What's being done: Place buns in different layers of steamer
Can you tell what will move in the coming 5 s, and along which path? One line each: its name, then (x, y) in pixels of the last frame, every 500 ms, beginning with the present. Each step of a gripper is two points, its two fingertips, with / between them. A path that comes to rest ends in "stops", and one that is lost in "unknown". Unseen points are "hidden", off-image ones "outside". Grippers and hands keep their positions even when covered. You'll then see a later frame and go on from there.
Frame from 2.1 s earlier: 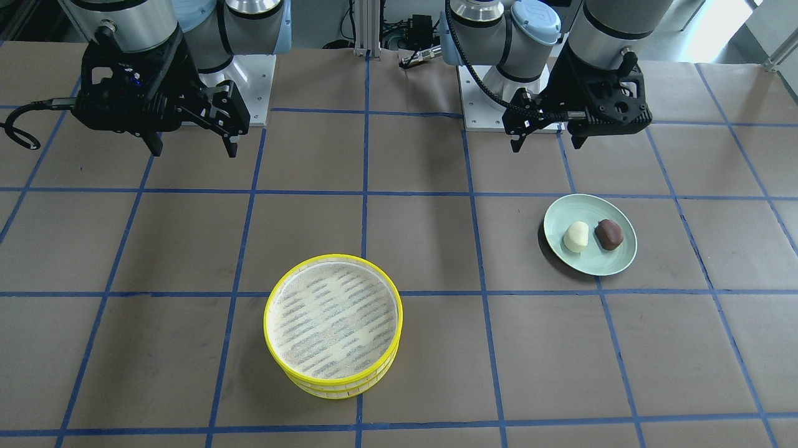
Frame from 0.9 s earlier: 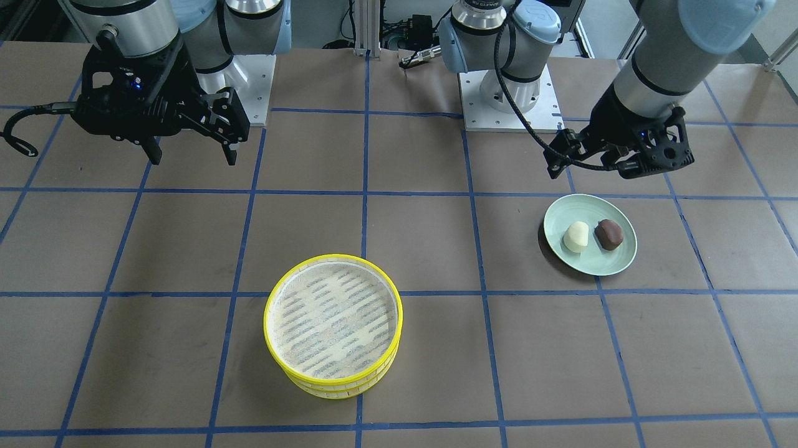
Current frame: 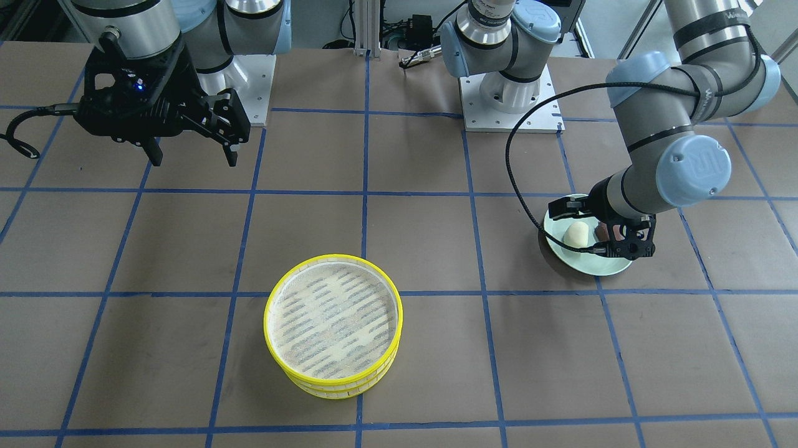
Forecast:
yellow-rimmed steamer layer: (333, 322) (333, 322) (333, 322) (333, 322) (334, 322) (329, 318) (270, 305) (156, 296) (130, 295) stops
white bun: (575, 236) (575, 236) (575, 236) (575, 236) (575, 236) (575, 236) hidden (600, 260) (548, 279) (457, 300) (393, 313)
robot's left gripper: (600, 218)/(556, 217) (604, 231)/(562, 223) (598, 238)/(561, 229) (593, 243)/(557, 235) (591, 242)/(560, 235) (588, 241)/(570, 236) (587, 245)/(582, 244) (602, 256)/(598, 256) (533, 278)/(529, 278) (448, 296)/(444, 296) (380, 309)/(376, 308)
robot's right gripper: (232, 163)/(164, 163) (245, 219)/(180, 220) (282, 294)/(226, 294) (295, 312)/(243, 313) (286, 319)/(255, 320) (272, 318)/(267, 318) (236, 302)/(231, 303) (88, 305)/(82, 306) (57, 306)/(51, 307) stops

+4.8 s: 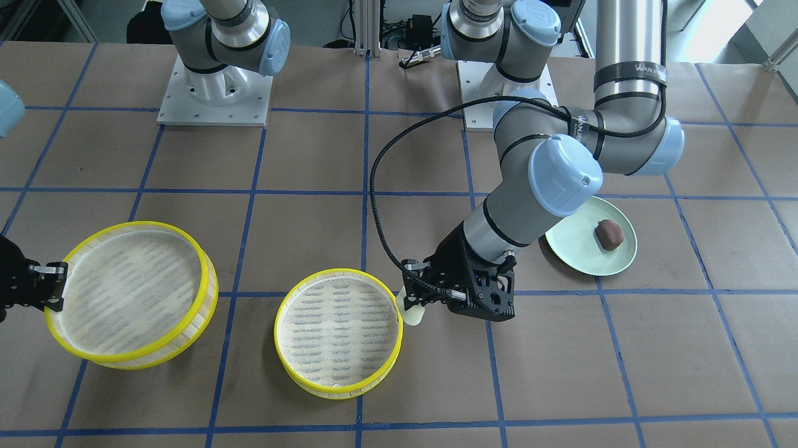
yellow-rimmed steamer layer: (132, 295) (133, 295) (134, 295) (135, 295) (136, 295) (201, 300) (275, 307) (332, 316) stops
white bun: (411, 310) (375, 316) (362, 319) (370, 319) (378, 319) (379, 319) (379, 319) hidden hidden hidden hidden
robot's left gripper: (412, 307)/(408, 306) (362, 310)/(358, 309) (361, 318)/(346, 316) (373, 317)/(334, 314) (375, 316)/(332, 313) (424, 294)/(375, 291) (543, 245)/(492, 242) (636, 195)/(587, 201) (640, 189)/(599, 194) (625, 208)/(586, 212) (632, 226)/(593, 230)
robot's right gripper: (60, 306)/(54, 307) (63, 305)/(57, 306) (63, 305)/(57, 306) (63, 305)/(57, 306) (62, 304)/(56, 306) (99, 301)/(93, 302) (212, 297)/(207, 297) (268, 305)/(263, 304) (273, 309)/(268, 309) stops

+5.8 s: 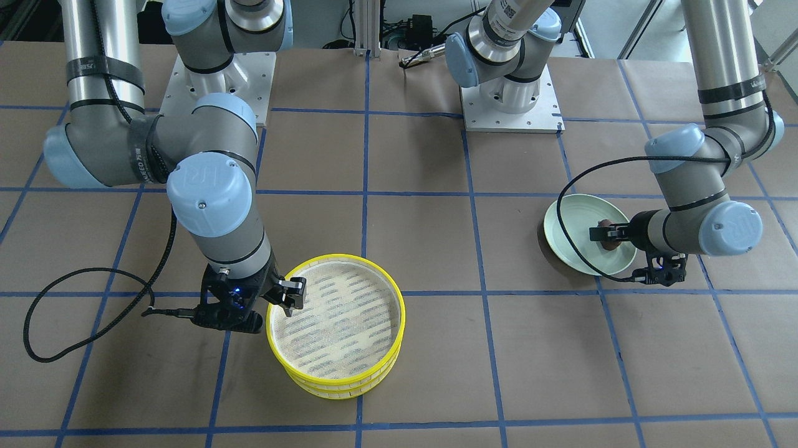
brown bun: (608, 233) (608, 233) (608, 234) (600, 240) (541, 259) (482, 278) (422, 292) (361, 301) (343, 310) (344, 320) (344, 322)
robot's left gripper: (627, 231)/(591, 234) (621, 232)/(592, 234) (614, 233)/(596, 235) (612, 242)/(607, 242) (605, 264)/(599, 265) (517, 285)/(512, 285) (416, 287)/(411, 286) (350, 301)/(345, 300) (352, 308)/(331, 306) (367, 303)/(316, 301) (392, 295)/(339, 294)
robot's right gripper: (286, 309)/(243, 304) (232, 250)/(170, 246) (216, 172)/(149, 170) (216, 170)/(150, 168) (215, 171)/(148, 169) (214, 173)/(147, 171) (213, 177)/(146, 175) (209, 185)/(142, 182) stops

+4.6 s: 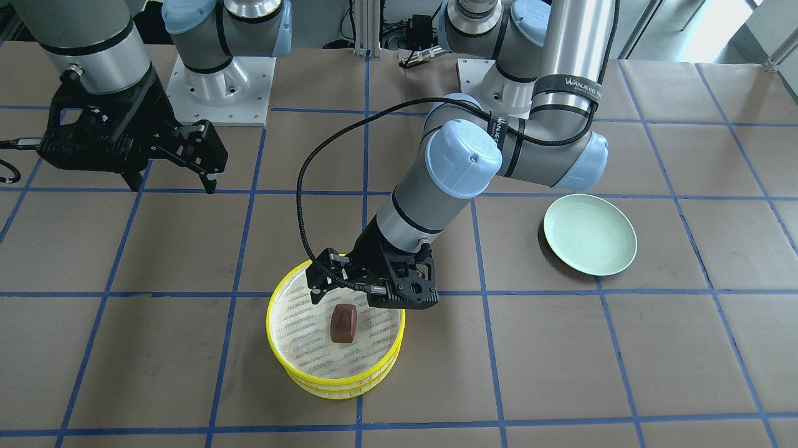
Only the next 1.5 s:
robot's left gripper: (367, 302)/(316, 301) (416, 287)/(362, 287) (523, 228)/(468, 231) (569, 169)/(512, 176)

